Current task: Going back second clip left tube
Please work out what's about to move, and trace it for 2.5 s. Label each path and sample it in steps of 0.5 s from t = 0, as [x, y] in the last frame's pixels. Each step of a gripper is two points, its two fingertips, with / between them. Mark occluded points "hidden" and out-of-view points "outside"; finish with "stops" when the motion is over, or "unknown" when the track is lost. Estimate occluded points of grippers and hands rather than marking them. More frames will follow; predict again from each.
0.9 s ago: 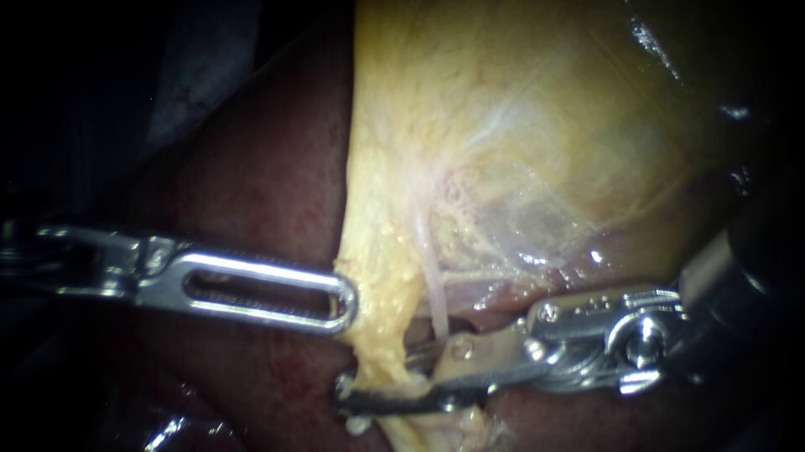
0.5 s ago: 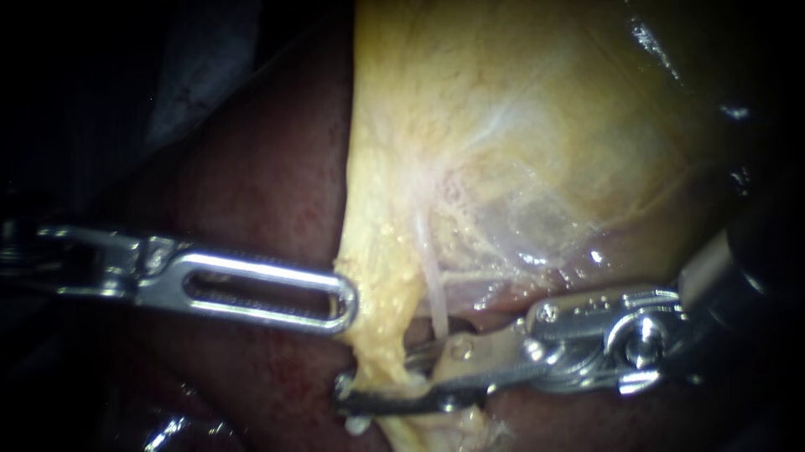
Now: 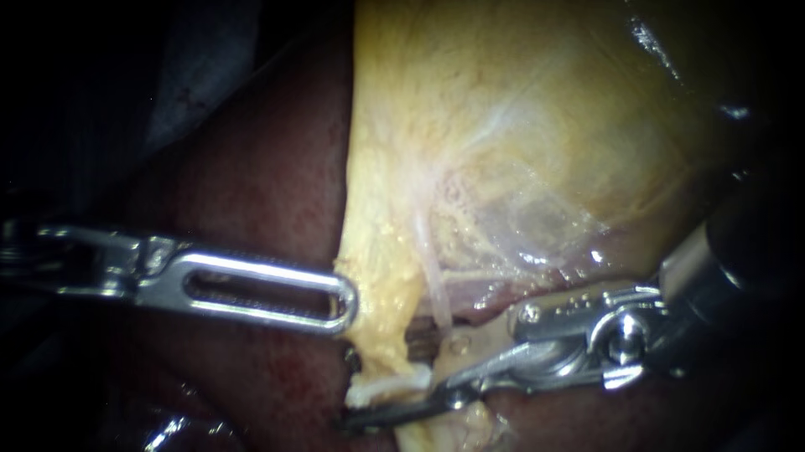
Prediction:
white surgical clip: [387, 404] [394, 404] [391, 402] [400, 401] [411, 401] [426, 403]
yellow duct tube: [384, 329] [385, 329] [384, 329] [393, 329] [407, 329] [436, 329]
left gripper: [357, 308]/[346, 303] [356, 305]/[345, 301] [353, 303]/[343, 299] [367, 303]/[357, 300] [387, 303]/[375, 299] [428, 297]/[415, 294]
right gripper: [350, 359]/[342, 423] [361, 349]/[353, 428] [457, 314]/[448, 384] [522, 257]/[519, 335] [575, 212]/[576, 296] [575, 211]/[576, 297]

